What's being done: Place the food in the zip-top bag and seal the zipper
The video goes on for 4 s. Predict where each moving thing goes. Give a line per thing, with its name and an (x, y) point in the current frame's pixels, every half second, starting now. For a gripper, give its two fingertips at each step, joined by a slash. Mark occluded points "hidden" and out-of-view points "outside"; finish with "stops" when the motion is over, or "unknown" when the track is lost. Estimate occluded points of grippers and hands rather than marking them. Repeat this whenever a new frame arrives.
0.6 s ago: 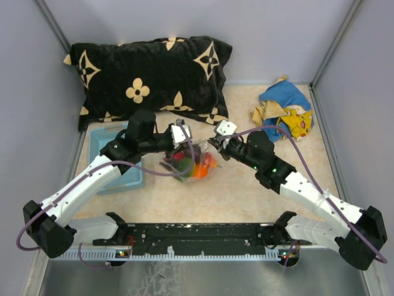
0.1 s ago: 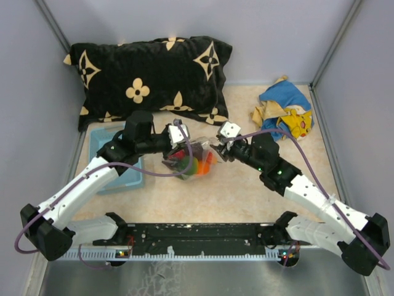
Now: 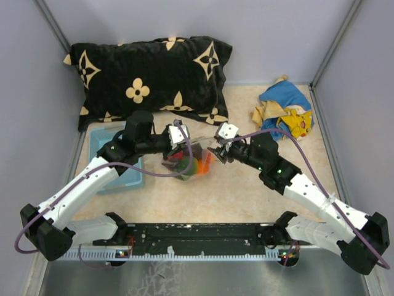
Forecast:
clear zip-top bag of toy food: (190, 160) (192, 159) (196, 158) (207, 153) (212, 150) (211, 147) (206, 143) (209, 144) (213, 154)
robot's left gripper: (189, 145)/(190, 146) (192, 149)/(192, 150) (192, 146)/(192, 147) (190, 143)/(190, 145) (187, 142)/(188, 143) (186, 138)/(186, 139) (178, 131)/(179, 133) (182, 136)/(182, 137) (170, 132)/(179, 141)
robot's right gripper: (208, 146)/(214, 136) (198, 148)/(200, 138) (207, 139)/(207, 138) (222, 132)/(223, 132) (236, 126)/(236, 126) (235, 123)/(236, 123) (233, 119)/(234, 118) (233, 122)/(234, 122) (239, 130)/(255, 123)

